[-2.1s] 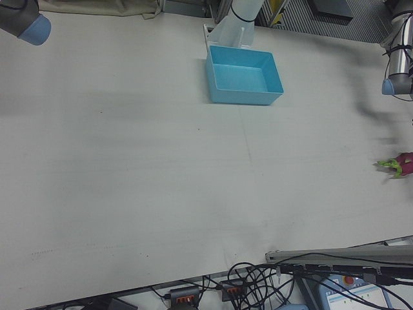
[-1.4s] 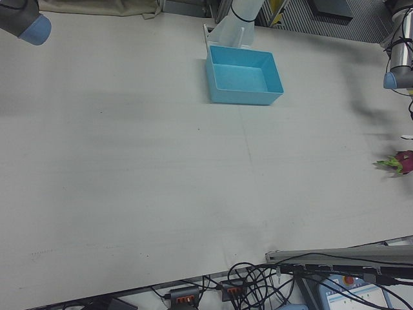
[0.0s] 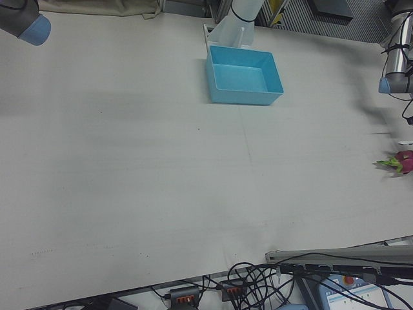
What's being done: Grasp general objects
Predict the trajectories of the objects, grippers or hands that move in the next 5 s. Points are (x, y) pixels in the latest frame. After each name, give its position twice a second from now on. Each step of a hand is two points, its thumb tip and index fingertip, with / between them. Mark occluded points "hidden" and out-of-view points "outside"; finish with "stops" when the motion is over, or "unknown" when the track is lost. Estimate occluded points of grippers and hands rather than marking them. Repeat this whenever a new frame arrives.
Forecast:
white five-fingered robot hand: (399, 143)/(412, 176) (390, 147)/(412, 180) (381, 151)/(412, 185) (384, 150)/(412, 183) (385, 150)/(412, 182) (386, 149)/(412, 181) (386, 154)/(407, 175) (388, 155)/(404, 173) (391, 156)/(402, 173) (394, 156)/(403, 170) (397, 157)/(404, 167)

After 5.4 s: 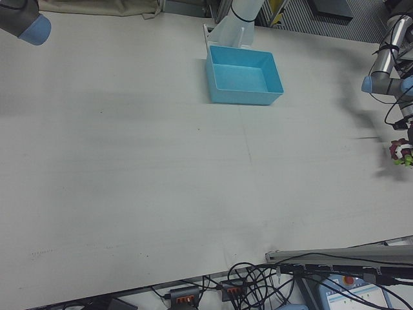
pink dragon fruit with green leaves: (401, 152) (381, 143) (361, 133) (346, 112) (331, 92) (316, 71) (301, 51) (292, 37) (288, 31) (284, 24) (263, 40)
white five-fingered robot hand: (399, 157)/(405, 164) (377, 142)/(380, 154) (358, 126)/(358, 142) (348, 104)/(340, 121) (338, 82)/(322, 100) (326, 61)/(305, 80) (311, 41)/(290, 60) (302, 28)/(280, 46) (298, 21)/(275, 39) (294, 14)/(271, 33) (291, 7)/(266, 29)

